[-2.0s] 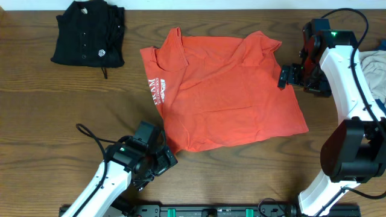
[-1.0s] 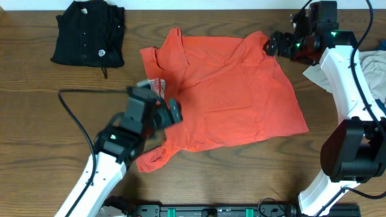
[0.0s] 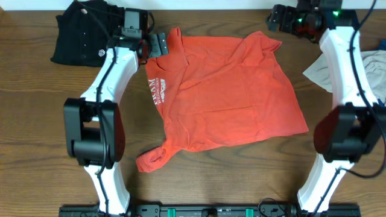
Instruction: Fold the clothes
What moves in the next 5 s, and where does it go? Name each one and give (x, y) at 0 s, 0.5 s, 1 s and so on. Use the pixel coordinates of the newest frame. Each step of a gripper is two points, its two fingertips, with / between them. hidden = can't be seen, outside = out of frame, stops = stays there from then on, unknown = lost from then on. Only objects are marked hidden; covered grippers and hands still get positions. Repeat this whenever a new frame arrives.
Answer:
robot's left gripper: (137, 49)/(163, 44) (141, 55)/(166, 50) (142, 57)/(166, 52) (143, 55)/(167, 51) (145, 60)/(168, 56) (145, 59)/(167, 56) (146, 59)/(167, 56) (146, 59)/(166, 56) (148, 59)/(165, 56) (156, 58)/(157, 58) (156, 58)/(157, 58)
robot's right gripper: (266, 19)/(292, 26) (258, 30)/(283, 36) (256, 39)/(279, 45) (258, 41)/(281, 47) (259, 42)/(282, 49) (271, 42)/(293, 50) (270, 43)/(288, 52) (271, 44)/(282, 49) (275, 47)/(275, 47) stops

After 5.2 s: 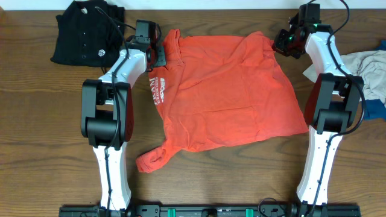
red t-shirt: (222, 95) (221, 91) (216, 82) (215, 76) (223, 103) (232, 131) (229, 123) (225, 114) (221, 104) stops
robot's left gripper: (156, 58)/(157, 58) (151, 43)/(152, 43) (144, 37)/(145, 37) (128, 36)/(130, 36) (141, 71)/(142, 71) (124, 111)/(126, 111) (150, 80)/(151, 79) (153, 53)/(154, 53) (148, 44)/(162, 41) (137, 48)/(165, 46) (135, 55)/(165, 53)
robot's right gripper: (275, 48)/(275, 48) (280, 37)/(280, 37) (292, 27)/(292, 27) (316, 20)/(316, 20) (348, 50)/(348, 50) (362, 85)/(362, 85) (341, 53)/(341, 53) (308, 29)/(308, 29) (278, 36)/(278, 36) (277, 42)/(305, 46) (275, 41)/(304, 46)

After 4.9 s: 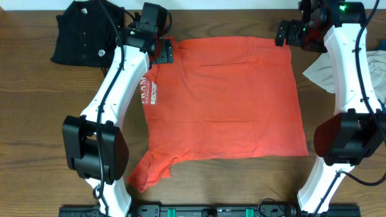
robot's left gripper: (134, 55)/(163, 53) (143, 62)/(171, 60) (145, 66)/(172, 64) (147, 74)/(173, 72) (149, 76)/(174, 74) (150, 75)/(176, 72) (157, 71)/(171, 69) (159, 70)/(169, 69) (162, 70)/(167, 69) stops
robot's right gripper: (276, 40)/(306, 45) (269, 45)/(297, 49) (268, 45)/(296, 49) (268, 47)/(296, 50) (266, 51)/(293, 55) (262, 56)/(289, 59) (261, 35)/(288, 37) (263, 45)/(287, 48) (266, 38)/(290, 41) (266, 34)/(290, 37) (270, 37)/(293, 42)

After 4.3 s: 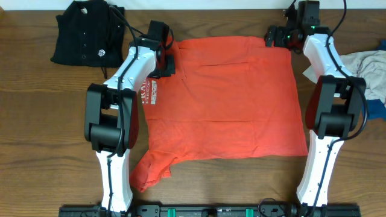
robot's right gripper: (266, 37)/(290, 39) (269, 35)/(292, 40) (270, 36)/(293, 41) (267, 37)/(290, 42) (269, 39)/(287, 42) (279, 41)/(282, 41) (281, 39)/(281, 39) (282, 38)/(282, 38) (282, 38)/(292, 40) (279, 38)/(289, 39) (276, 44)/(286, 44)

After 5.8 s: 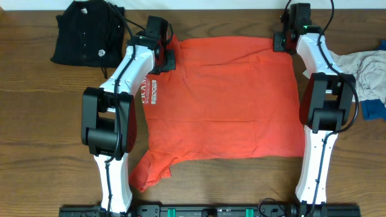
red t-shirt: (221, 103) (221, 103) (221, 104) (221, 104) (221, 104) (221, 103) (221, 104) (221, 105) (222, 107) (223, 110) (221, 115)
robot's left gripper: (165, 65)/(166, 65) (166, 62)/(166, 62) (155, 66)/(176, 65) (149, 67)/(170, 65) (156, 68)/(174, 65) (164, 70)/(168, 69) (164, 68)/(165, 68) (164, 71)/(164, 70) (161, 75)/(162, 75) (155, 81)/(156, 80) (152, 90)/(153, 89)
robot's right gripper: (282, 44)/(282, 44) (286, 40)/(286, 40) (287, 43)/(287, 43) (287, 43)/(287, 43) (286, 43)/(286, 43) (286, 43)/(286, 43) (290, 37)/(290, 37) (290, 44)/(290, 44) (292, 42)/(292, 42) (294, 53)/(294, 53) (294, 66)/(294, 66)

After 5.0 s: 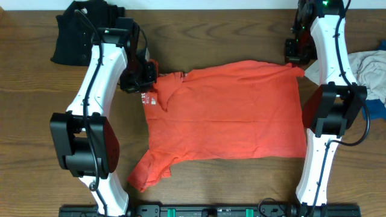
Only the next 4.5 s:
red t-shirt: (221, 116) (219, 120) (219, 120) (219, 120) (219, 120) (219, 120) (218, 120) (214, 119) (210, 118) (210, 118)
robot's left gripper: (151, 90)/(152, 90) (130, 96)/(155, 89) (137, 94)/(161, 87) (139, 88)/(165, 82) (137, 87)/(163, 84) (144, 82)/(155, 82) (145, 81)/(145, 81) (112, 81)/(117, 81) (103, 88)/(131, 85) (126, 107)/(153, 99)
robot's right gripper: (295, 66)/(295, 66) (283, 69)/(307, 72) (266, 60)/(288, 66) (243, 60)/(264, 62) (241, 61)/(262, 63) (247, 61)/(257, 62) (247, 65)/(256, 66) (249, 64)/(258, 65) (247, 64)/(258, 64) (240, 64)/(252, 64)

